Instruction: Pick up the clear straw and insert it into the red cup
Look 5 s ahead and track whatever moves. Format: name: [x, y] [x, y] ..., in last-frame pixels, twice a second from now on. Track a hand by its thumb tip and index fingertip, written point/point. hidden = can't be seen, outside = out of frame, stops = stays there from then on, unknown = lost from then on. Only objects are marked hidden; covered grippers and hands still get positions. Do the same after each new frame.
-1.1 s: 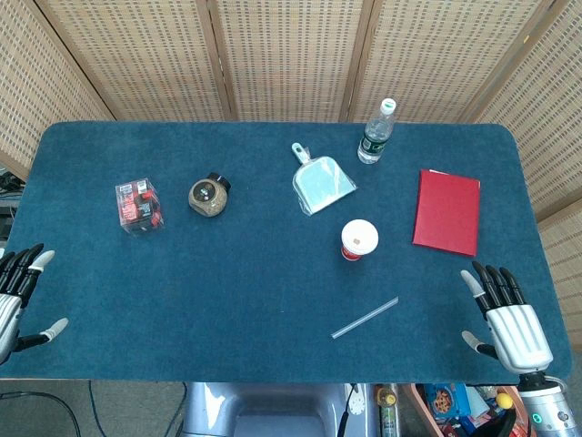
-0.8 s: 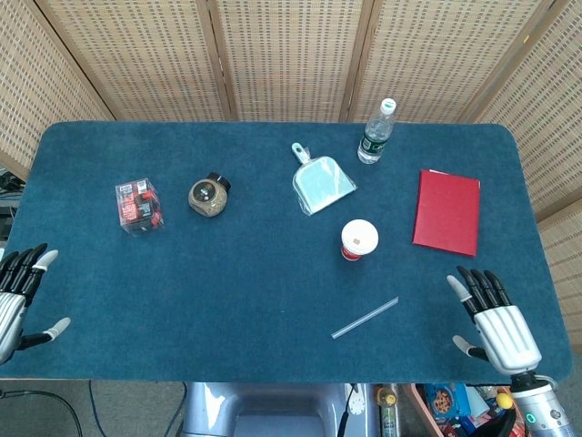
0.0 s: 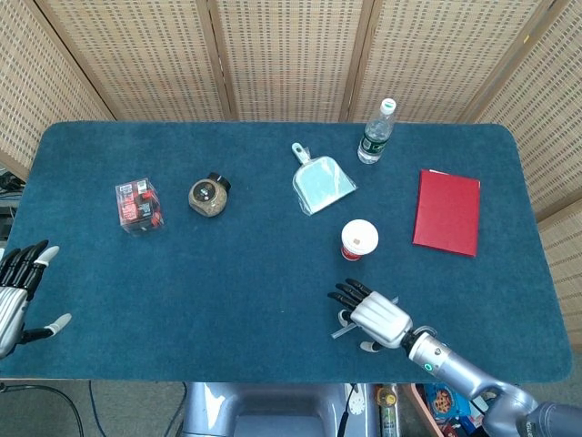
clear straw: [365, 318] [365, 318] [365, 318] [365, 318] [365, 318] [363, 318] [365, 313] [385, 293] [390, 251] [364, 228] [347, 223]
left robot hand: [70, 315]/[58, 248] [70, 315]/[59, 248] [72, 316]/[61, 248] [73, 316]/[62, 248] [73, 316]/[62, 249] [73, 316]/[63, 249] [73, 316]/[63, 248] [69, 314]/[57, 245] [59, 306]/[47, 235] [55, 299]/[40, 226] [54, 297]/[39, 224]
right robot hand: [362, 345]/[345, 325] [351, 332]/[342, 319] [348, 332]/[340, 321] [349, 333]/[342, 324] [349, 333]/[344, 327] [346, 332]/[343, 328] [349, 328]/[346, 324] [370, 303]/[368, 297] [378, 253]/[376, 246] [357, 222]/[356, 215] [341, 214]/[341, 208]

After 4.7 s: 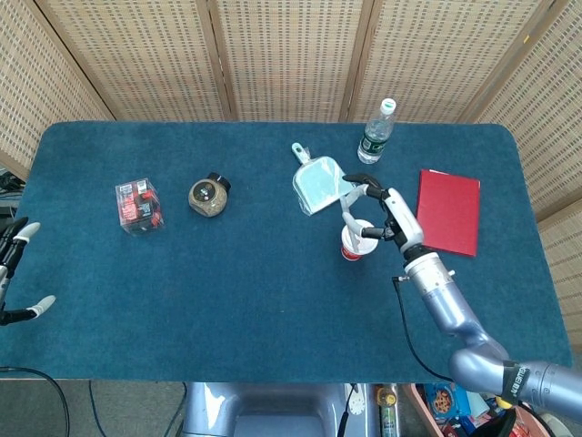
clear straw: [350, 224] [345, 222] [342, 221] [344, 221] [345, 222] [345, 225] [347, 231] [349, 238] [352, 244] stops
left robot hand: [55, 297]/[39, 224] [54, 297]/[39, 224] [54, 297]/[38, 224] [55, 297]/[39, 224] [56, 296]/[41, 224] [57, 296]/[42, 225] [58, 296]/[45, 225] [59, 297]/[47, 226] [59, 298]/[46, 227] [55, 299]/[40, 228] [55, 306]/[34, 238]
right robot hand: [345, 215]/[345, 208] [339, 213]/[339, 207] [335, 212]/[335, 206] [337, 212]/[337, 206] [336, 214]/[337, 208] [339, 217]/[340, 211] [342, 223]/[343, 218] [345, 231]/[345, 225] [343, 243]/[343, 221] [347, 253]/[355, 196] [401, 274]/[400, 210]

